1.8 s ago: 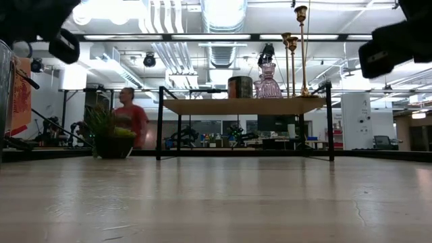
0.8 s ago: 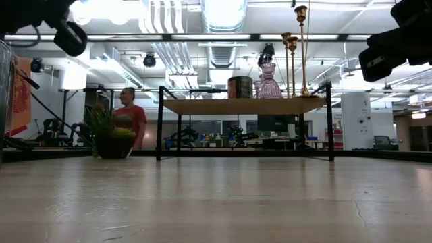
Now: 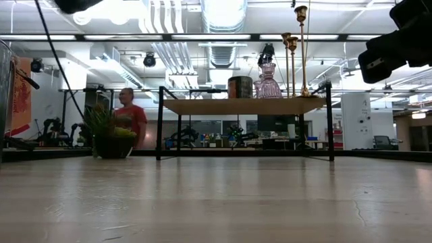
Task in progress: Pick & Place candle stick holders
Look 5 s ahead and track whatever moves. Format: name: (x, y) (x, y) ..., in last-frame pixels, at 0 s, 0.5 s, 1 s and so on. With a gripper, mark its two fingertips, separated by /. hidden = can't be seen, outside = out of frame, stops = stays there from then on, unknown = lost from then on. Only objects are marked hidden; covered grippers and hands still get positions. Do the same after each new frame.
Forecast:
glass candle jar with orange heart label: (9, 105) (9, 105) (16, 113) (27, 119) (36, 121) (52, 125) (116, 131) (176, 134) (198, 136) (210, 137) (211, 137)
robot's left gripper: outside outside outside outside (8, 75)/outside (36, 75)/(25, 71) (118, 89)/(115, 88) (182, 101)/(181, 101) (217, 87)/(217, 86) (216, 99)/(216, 98) (210, 115)/(210, 115)

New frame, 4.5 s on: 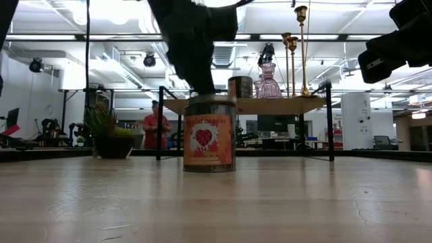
glass candle jar with orange heart label: (210, 137) (211, 137) (212, 138) (213, 138) (211, 138) (209, 138) (209, 138) (210, 137) (211, 137) (213, 129) (218, 105)
robot's left gripper: (216, 99)/(216, 98) (210, 115)/(210, 115) (207, 140)/(207, 140) (216, 105)/(217, 100) (209, 95)/(206, 90) (206, 112)/(203, 115) (203, 125)/(203, 125) (208, 113)/(208, 113) (210, 104)/(210, 104) (210, 98)/(210, 98) (217, 77)/(217, 77)

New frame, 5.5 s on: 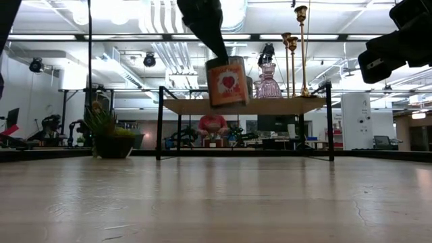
glass candle jar with orange heart label: (227, 82) (234, 70) (227, 73) (230, 76) (232, 82) stops
robot's left gripper: (226, 60)/(226, 60) (232, 48)/(232, 48) (229, 53)/(229, 53) (233, 56)/(233, 56) (236, 65)/(236, 65) (240, 62)/(240, 62) (233, 68)/(235, 68) (237, 63)/(239, 63) (227, 50)/(231, 49) (206, 79)/(209, 80) (213, 88)/(217, 91)

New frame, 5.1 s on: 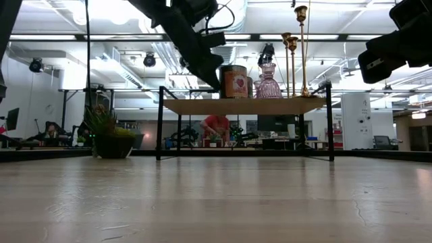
robot's left gripper: (215, 86)/(219, 88) (224, 79)/(229, 81) (224, 86)/(228, 88) (187, 70)/(188, 69) outside outside outside outside outside outside outside

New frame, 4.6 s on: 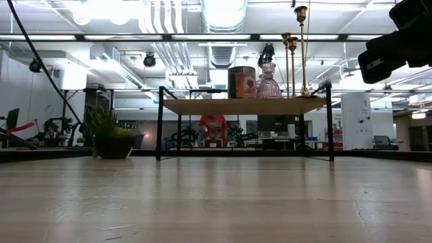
dark ribbed glass candle jar: hidden hidden (13, 132) (78, 134) (136, 136) (170, 122) (189, 93) (197, 79) (199, 86) (211, 86) (211, 86)
robot's left gripper: outside outside outside (79, 100)/(77, 100) (143, 106)/(142, 106) (165, 107)/(165, 106) (191, 70)/(192, 68) (194, 63)/(195, 62) (200, 75)/(202, 75) (212, 77)/(215, 76) (213, 77)/(218, 74)

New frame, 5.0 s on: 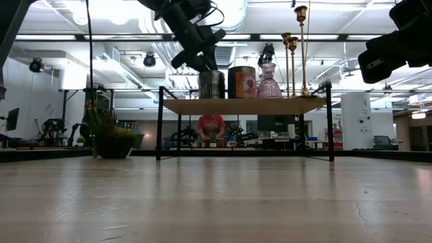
robot's left gripper: (213, 77)/(218, 74) (202, 52)/(209, 48) (204, 26)/(204, 25) (150, 35)/(150, 34) (117, 43)/(116, 42) (113, 35)/(112, 34) stops
robot's right gripper: (369, 45)/(369, 45) (369, 45)/(369, 45) (369, 45)/(369, 45) (369, 45)/(369, 45) (368, 30)/(368, 30) (365, 20)/(365, 20) (354, 37)/(354, 37) (354, 50)/(354, 50) stops

